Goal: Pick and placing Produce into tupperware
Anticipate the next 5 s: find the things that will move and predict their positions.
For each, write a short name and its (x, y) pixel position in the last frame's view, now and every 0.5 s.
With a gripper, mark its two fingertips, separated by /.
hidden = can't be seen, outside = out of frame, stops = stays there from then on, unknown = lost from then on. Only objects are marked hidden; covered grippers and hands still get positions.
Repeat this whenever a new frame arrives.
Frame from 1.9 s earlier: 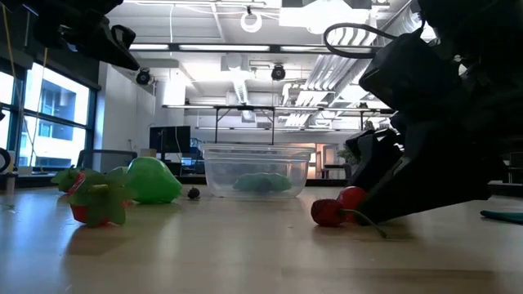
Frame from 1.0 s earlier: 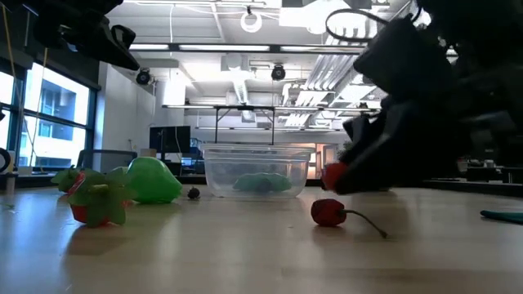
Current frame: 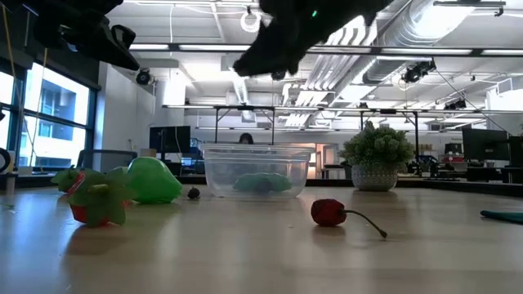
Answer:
bright red cherry: (244, 66) (242, 134) (244, 163) (246, 169) (246, 171) hidden hidden hidden hidden hidden hidden
robot's right gripper: (234, 70)/(237, 75) (235, 157)/(239, 159) (237, 167)/(241, 168) (240, 175)/(244, 176) (238, 174)/(243, 175) (234, 163)/(239, 165) (226, 70)/(231, 77) (289, 81)/(294, 90) (340, 106)/(337, 124) (314, 164)/(311, 172) (321, 181)/(318, 187)

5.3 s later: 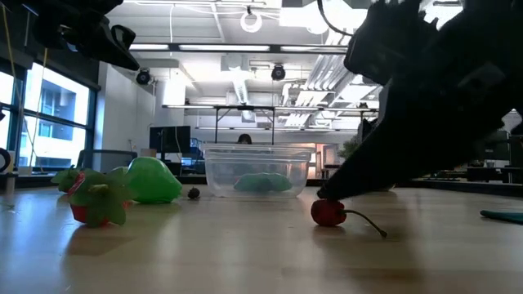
dark red cherry with stem: (328, 212) (336, 211) (344, 210) (352, 209) (359, 208) (357, 208) (343, 192) (280, 63) (244, 46) (246, 126) (250, 153)
robot's right gripper: (325, 193)/(321, 196) (321, 217)/(316, 213) (333, 231)/(327, 222) (359, 223)/(351, 213) (356, 219)/(350, 211) (354, 217)/(350, 212) (347, 209)/(344, 204) (269, 64)/(272, 66) (233, 31)/(236, 34) (236, 141)/(237, 143) (243, 160)/(245, 162)

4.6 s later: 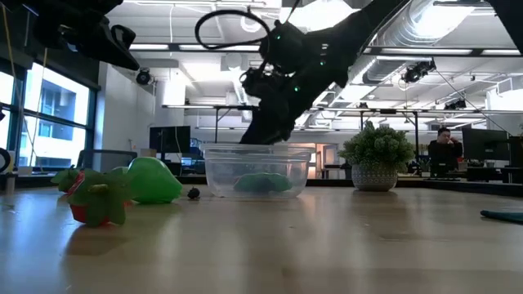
dark red cherry with stem: (248, 145) (251, 155) (253, 162) (253, 165) (239, 182) stops
robot's right gripper: (236, 151)/(238, 153) (243, 160)/(245, 162) (247, 166)/(249, 167) (248, 168)/(250, 168) (248, 167)/(251, 168) (250, 99)/(251, 104) (309, 62)/(309, 63) (341, 67)/(341, 67) stops

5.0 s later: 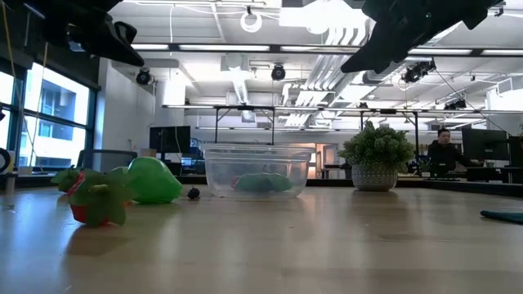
robot's left gripper: (143, 65)/(143, 65) (139, 92)/(139, 92) (140, 119)/(140, 119) (134, 133)/(134, 133) (136, 132)/(133, 132) (136, 144)/(122, 143) (133, 160)/(117, 160) (133, 168)/(115, 168) (130, 175)/(113, 175) stops

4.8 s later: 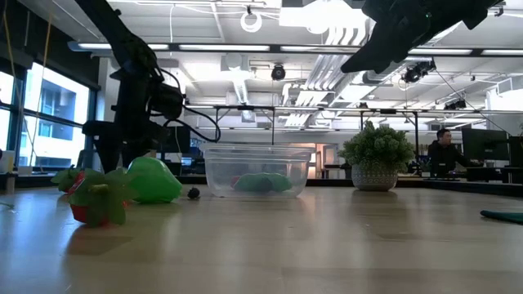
round green lime: (119, 180) (119, 180) (119, 180) (121, 178) (131, 169) (173, 132) (220, 90) (235, 119) (237, 159) stops
robot's left gripper: (128, 175)/(112, 175) (129, 175)/(114, 176) (128, 175)/(116, 175) (127, 175)/(116, 175) (139, 164)/(129, 164) (183, 126)/(174, 127) (229, 87)/(219, 90) (247, 122)/(232, 125) (249, 154)/(234, 159) (246, 157)/(232, 162) (246, 157)/(231, 162)

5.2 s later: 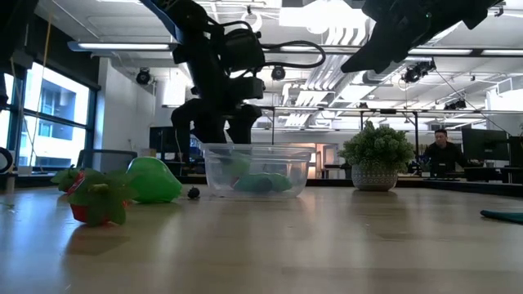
round green lime: (236, 167) (226, 177) stops
robot's left gripper: (248, 156)/(230, 162) (246, 134)/(230, 137) (202, 94)/(190, 94) (148, 135)/(148, 135) (138, 146)/(139, 146) (126, 162)/(129, 163) (128, 163)/(128, 160) (131, 163)/(126, 161) (142, 158)/(134, 157) (155, 158)/(138, 158) (144, 153)/(131, 154)

